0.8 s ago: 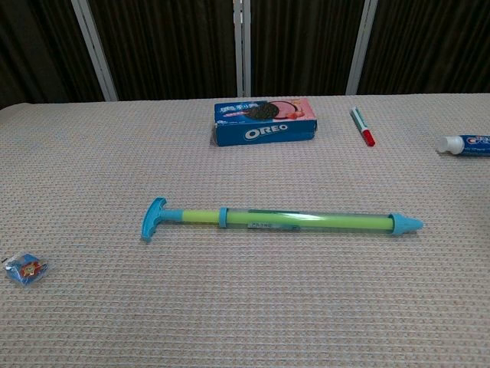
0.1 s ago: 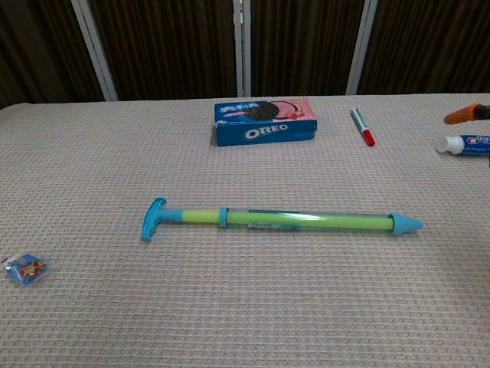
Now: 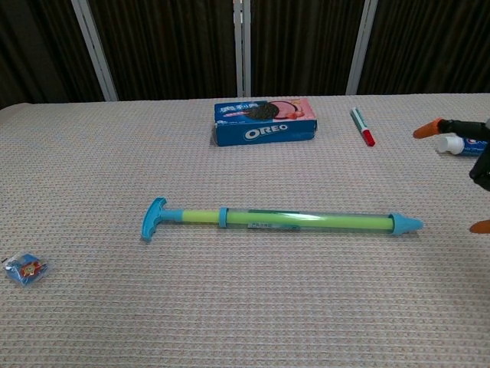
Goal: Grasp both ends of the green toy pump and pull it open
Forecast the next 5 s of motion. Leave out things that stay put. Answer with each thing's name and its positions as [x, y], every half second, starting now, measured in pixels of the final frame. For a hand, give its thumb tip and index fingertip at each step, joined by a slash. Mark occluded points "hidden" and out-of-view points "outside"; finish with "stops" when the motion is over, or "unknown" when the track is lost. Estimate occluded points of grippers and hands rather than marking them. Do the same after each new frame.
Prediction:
green and blue toy pump: [282, 220] [282, 220] [282, 220] [282, 220] [281, 220] [281, 223] [278, 225] [273, 227] [269, 229] stops
left robot hand: outside outside outside outside outside [77, 202]/[111, 117] [102, 213]/[136, 148] [128, 230]/[157, 186] [143, 240]/[163, 210] [155, 245]/[168, 224] [157, 241]/[167, 225]
right robot hand: [471, 229]/[414, 136] [400, 228]/[367, 182] [375, 230]/[354, 205] [380, 234]/[364, 212] [382, 235]/[369, 216] [383, 233]/[372, 216] [382, 233]/[371, 216] [378, 234]/[366, 217] [374, 236]/[363, 219] stops

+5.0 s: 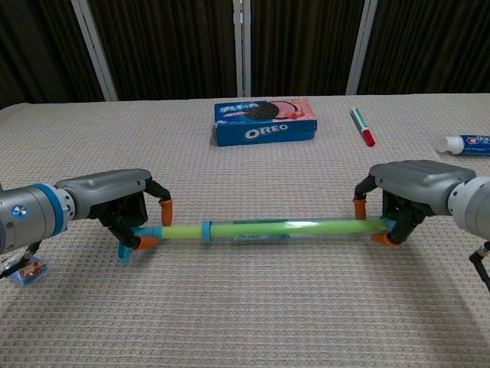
green and blue toy pump: [267, 229] [267, 225] [271, 214] [272, 204] [274, 196] [275, 191] [277, 188] [278, 190] [265, 208] [261, 212] [261, 212]
left robot hand: [157, 241]/[167, 225] [154, 235]/[162, 221] [142, 227]/[145, 214] [126, 222]/[129, 209] [109, 219]/[112, 206] [92, 217]/[95, 204] [84, 215]/[87, 202] [81, 215]/[85, 202] [68, 218]/[93, 160] outside outside
right robot hand: [372, 237]/[361, 220] [372, 233]/[363, 216] [387, 219]/[377, 202] [406, 204]/[397, 189] [426, 190]/[417, 176] [444, 184]/[435, 170] [456, 181]/[447, 167] [465, 181]/[454, 168] [472, 193]/[441, 131] outside outside

